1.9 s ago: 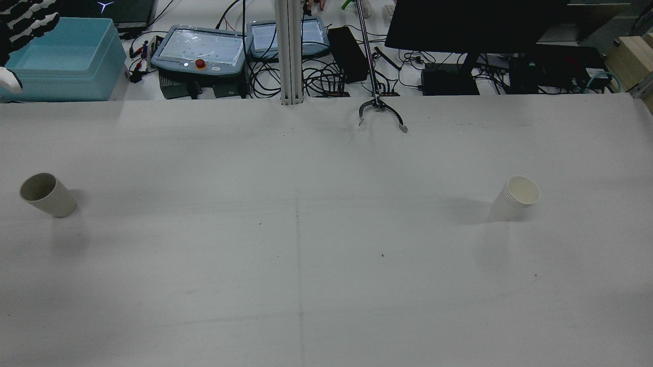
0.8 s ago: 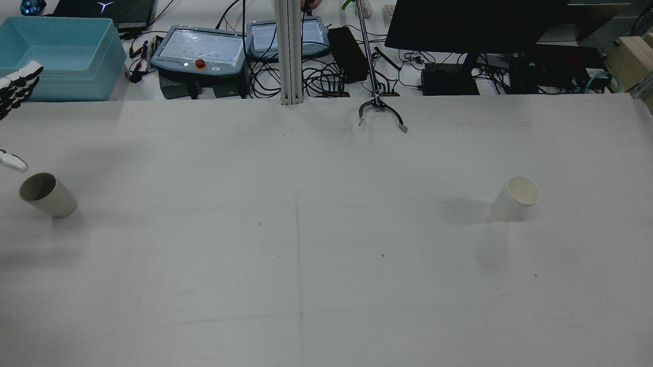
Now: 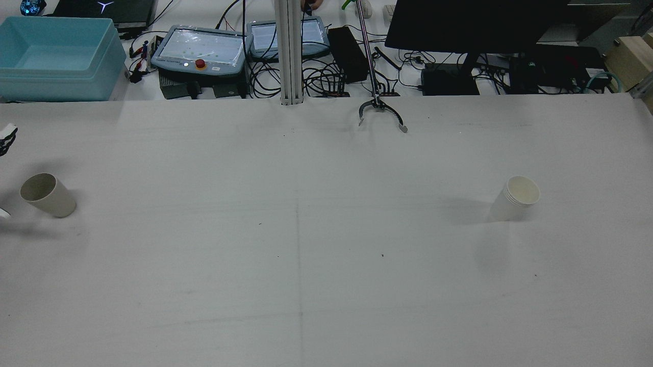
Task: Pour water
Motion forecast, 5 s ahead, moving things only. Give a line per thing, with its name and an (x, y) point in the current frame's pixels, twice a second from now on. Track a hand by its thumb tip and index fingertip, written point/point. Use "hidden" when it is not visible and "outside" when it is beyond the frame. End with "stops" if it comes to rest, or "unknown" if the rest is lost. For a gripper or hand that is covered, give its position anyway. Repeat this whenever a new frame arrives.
gray-beige cup: (48, 195) (48, 195) (48, 195) (48, 195) (49, 195) (51, 193) (52, 192) (51, 187) (46, 179) (42, 170) (49, 158)
left robot hand: (9, 216)/(16, 127) (20, 231)/(33, 138) (43, 226)/(52, 137) (48, 227)/(59, 140) (54, 223)/(64, 139) (57, 223)/(67, 140) (61, 221)/(74, 146) (62, 215)/(78, 145) (61, 204)/(76, 136) (60, 193)/(75, 126) (68, 182)/(84, 112)

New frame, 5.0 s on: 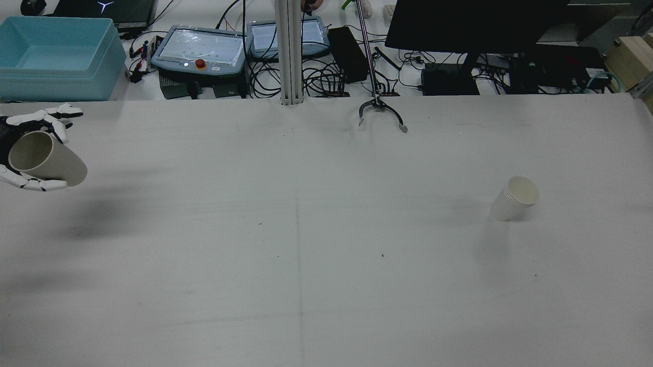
gray-beige cup: (47, 159) (65, 144) (66, 144) (66, 144) (66, 143) (64, 142) (65, 143) stops
left robot hand: (66, 183)/(83, 113) (84, 170)/(100, 98) (85, 170)/(101, 98) (86, 169)/(101, 98) (85, 168)/(101, 97) (84, 167)/(99, 95) (84, 168)/(100, 97) (84, 171)/(100, 101) stops
right robot hand: outside (616, 123)/(628, 60) (579, 151)/(584, 93) (551, 173)/(552, 119) (556, 177)/(565, 123) (552, 193)/(578, 138) (526, 209)/(547, 156) (506, 217)/(525, 167) (502, 214)/(519, 167) (504, 208)/(521, 160) (506, 202)/(523, 154)

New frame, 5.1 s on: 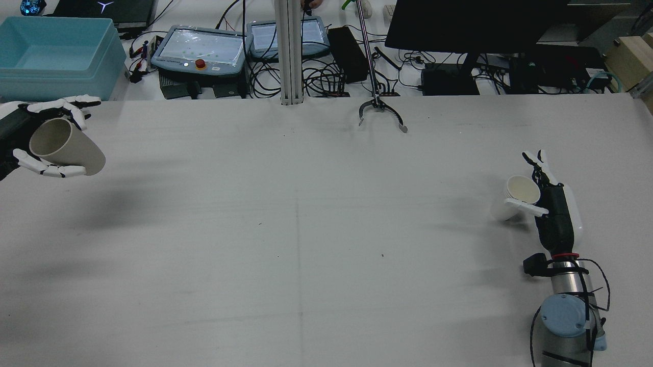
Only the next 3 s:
gray-beige cup: (67, 147) (67, 147) (66, 147) (68, 147) (68, 147) (75, 142) (108, 131)
white paper cup: (515, 199) (515, 199) (515, 199) (515, 199) (517, 201) (521, 195) (527, 173)
left robot hand: (85, 170)/(100, 102) (85, 170)/(100, 102) (85, 171)/(100, 102) (87, 171)/(102, 102) (87, 170)/(102, 102) (93, 167)/(110, 98) (126, 156)/(145, 88)
right robot hand: (506, 201)/(523, 153) (505, 203)/(521, 157) (504, 205)/(520, 160) (500, 205)/(512, 167) (497, 205)/(506, 180) (501, 197)/(512, 175) (507, 173)/(518, 152)

